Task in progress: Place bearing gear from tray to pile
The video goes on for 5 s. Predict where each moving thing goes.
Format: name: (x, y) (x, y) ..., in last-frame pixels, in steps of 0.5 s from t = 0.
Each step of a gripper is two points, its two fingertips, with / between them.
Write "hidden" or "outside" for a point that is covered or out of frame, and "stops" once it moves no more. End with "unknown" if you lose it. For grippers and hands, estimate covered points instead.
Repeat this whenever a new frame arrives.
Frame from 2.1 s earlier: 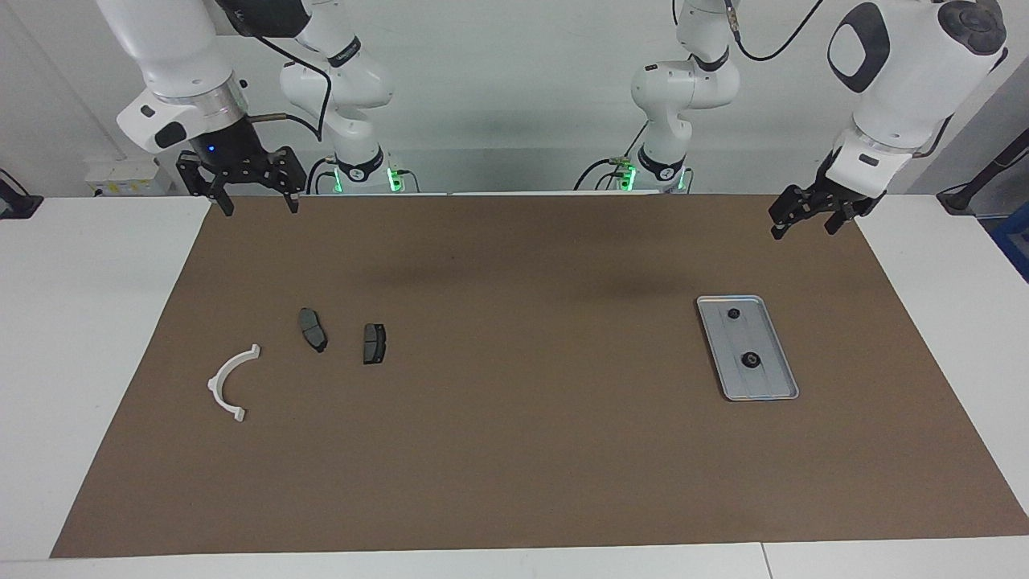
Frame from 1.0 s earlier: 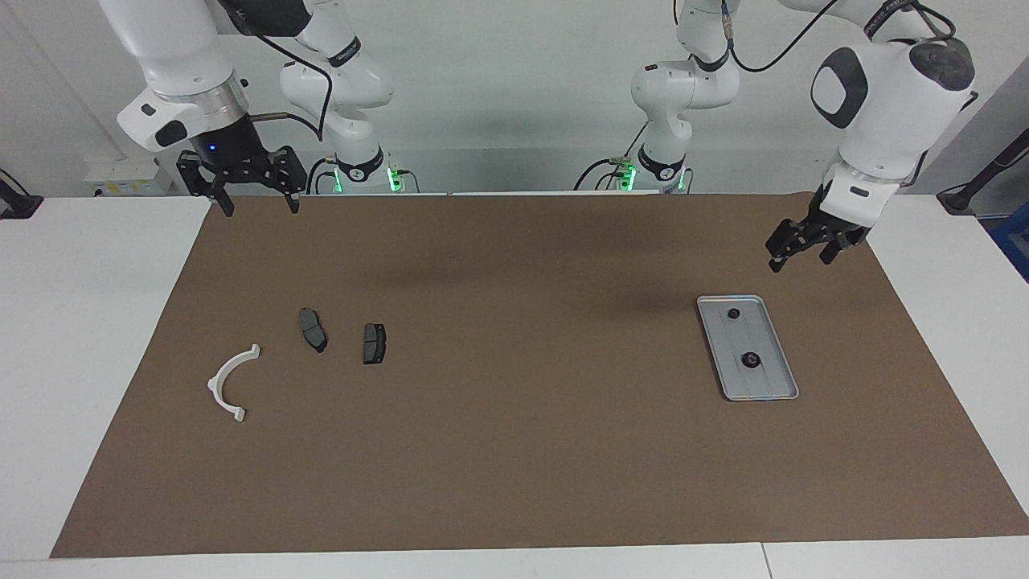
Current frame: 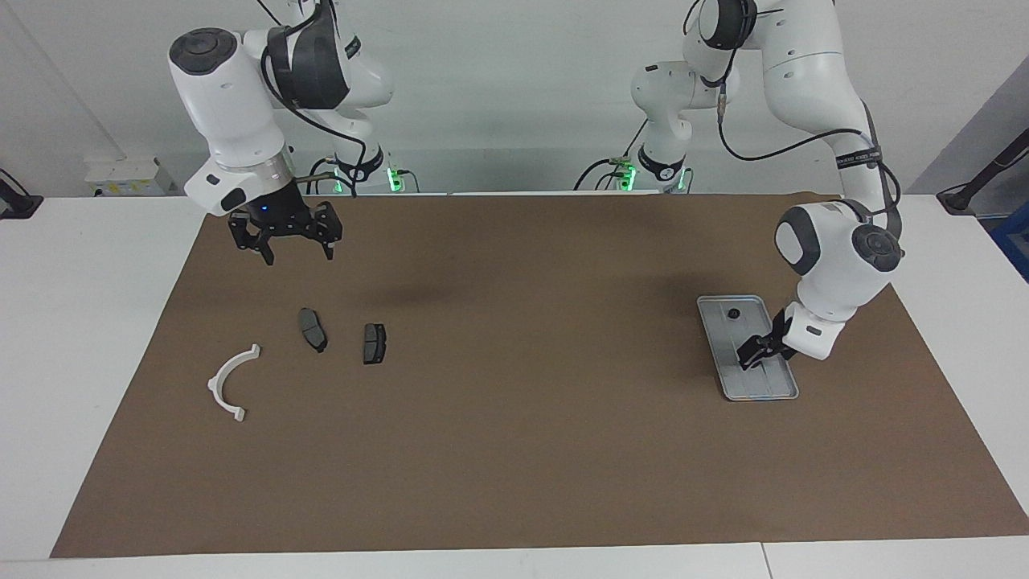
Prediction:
large black bearing gear: (751, 359) (751, 359) (751, 359) (751, 359) (751, 359) (749, 358) (724, 356) (617, 347) (552, 340) stops
robot's left gripper: (748, 366)/(786, 356) (742, 368)/(774, 359) (738, 363)/(765, 356) (738, 364)/(765, 356) (740, 366)/(767, 359) (745, 364)/(762, 360) (741, 362)/(755, 358) (599, 347)/(613, 340) (551, 350)/(564, 343) stops
robot's right gripper: (272, 261)/(327, 256) (282, 265)/(336, 260) (284, 265)/(338, 260) (285, 265)/(338, 260) (284, 265)/(338, 260) (286, 265)/(339, 259) (298, 265)/(349, 261) (309, 264)/(359, 262) stops

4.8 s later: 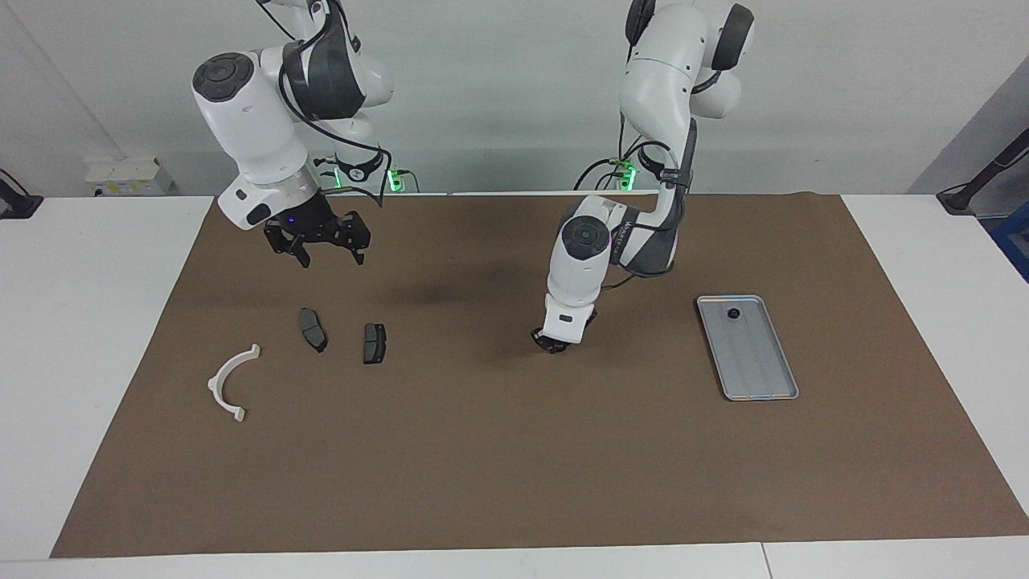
robot's left gripper: (552, 352)/(565, 345) (553, 355)/(579, 341) (643, 341)/(681, 327) (706, 312)/(747, 310) (726, 313)/(758, 311) (722, 308)/(752, 306) (724, 312)/(753, 309) (724, 313)/(748, 308) (724, 314)/(747, 310) (723, 316)/(746, 312) (727, 316)/(740, 314)
robot's right gripper: (309, 264)/(359, 262) (312, 264)/(362, 261) (378, 252)/(427, 254) (465, 270)/(509, 280) (521, 303)/(564, 316) (533, 329)/(574, 342) (531, 333)/(571, 347) (536, 331)/(576, 345) (540, 332)/(580, 345) (549, 336)/(577, 345) (550, 337)/(576, 345)

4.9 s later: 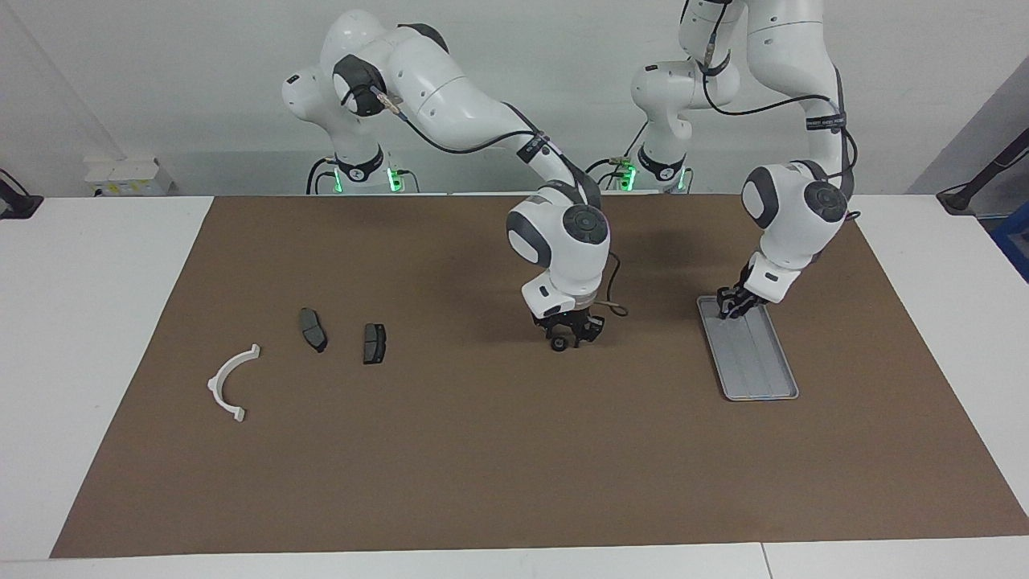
large black bearing gear: (558, 343) (558, 343) (561, 344) (558, 345) (524, 337) (419, 344) (329, 393) (305, 418) (310, 424) stops
small black bearing gear: (733, 312) (733, 312) (735, 313) (732, 314) (703, 318) (613, 330) (574, 347) (559, 351) stops
robot's left gripper: (725, 317)/(743, 313) (729, 317)/(738, 315) (740, 317)/(750, 315) (731, 318)/(741, 316) (716, 322)/(726, 319) (609, 335)/(618, 331) (556, 356)/(565, 352) (557, 355)/(566, 350) (553, 357)/(571, 348) (658, 318)/(695, 297) (742, 240)/(784, 226)
robot's right gripper: (550, 337)/(576, 345) (550, 337)/(576, 346) (553, 349)/(575, 356) (556, 352)/(571, 357) (523, 342)/(540, 347) (406, 353)/(426, 352) (305, 408)/(326, 403) (300, 433)/(319, 428) (297, 435)/(328, 426) (312, 403)/(362, 393) (446, 336)/(492, 346)

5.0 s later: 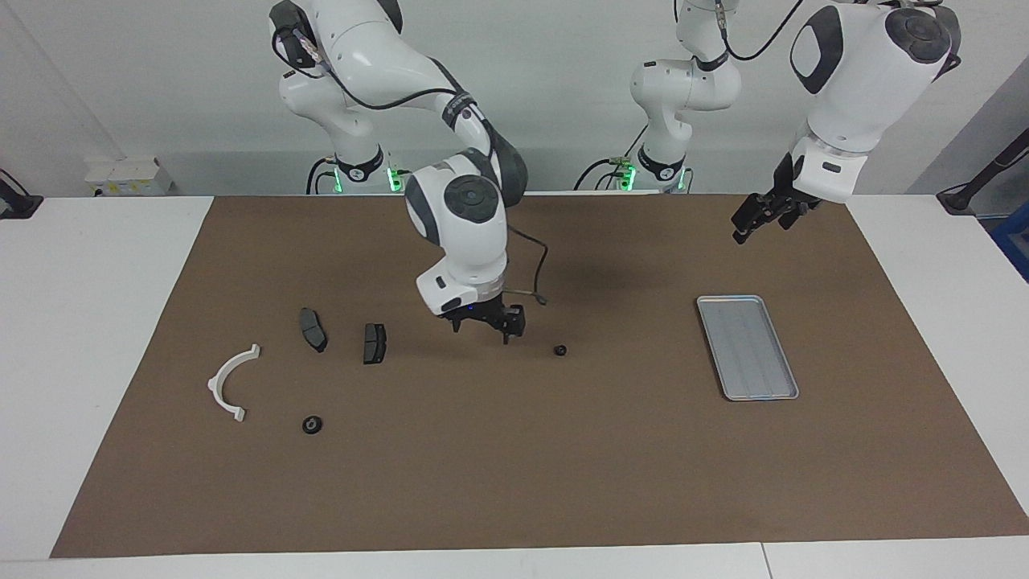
small black bearing gear: (561, 349) (561, 349) (561, 349) (561, 349) (561, 349) (562, 350) (538, 357) (469, 373) (432, 392) (395, 411) (381, 418)
robot's left gripper: (742, 239)/(784, 225) (766, 239)/(810, 230) (769, 241)/(814, 232) (758, 244)/(805, 236) (761, 242)/(809, 234) stops
robot's right gripper: (455, 332)/(501, 342) (528, 317)/(570, 331) (535, 336)/(576, 350) (538, 338)/(579, 351) (541, 343)/(582, 356) (548, 350)/(572, 357) (556, 354)/(567, 357) (460, 377)/(473, 379) (374, 430)/(387, 428) (375, 424)/(389, 422) (361, 411)/(409, 404)

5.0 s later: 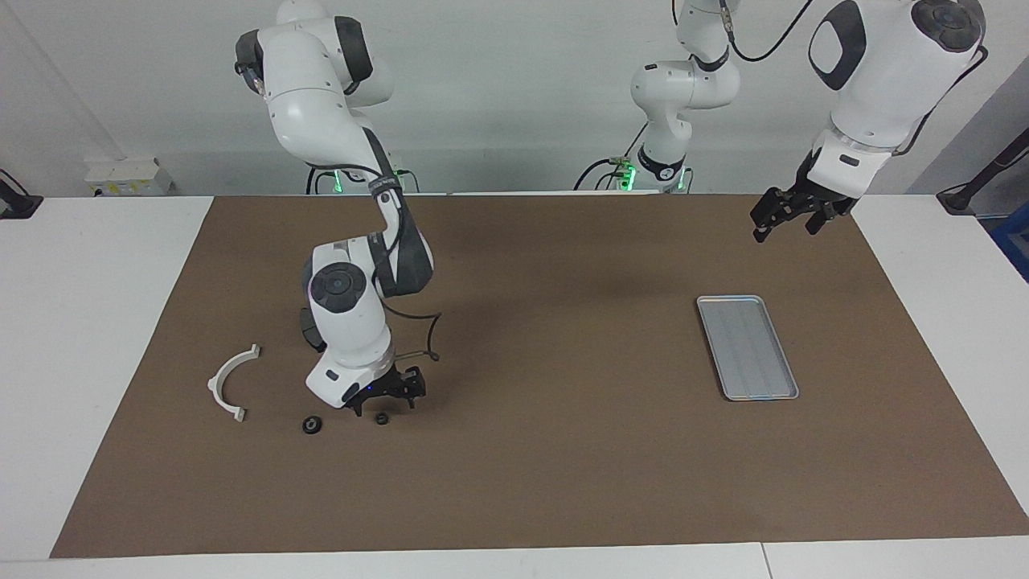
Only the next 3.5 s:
robot's right gripper: (362, 413)/(409, 406) (335, 387)/(388, 380) (290, 376)/(346, 366) (252, 308)/(314, 301) (230, 192)/(292, 189) (233, 193)/(292, 192) stops

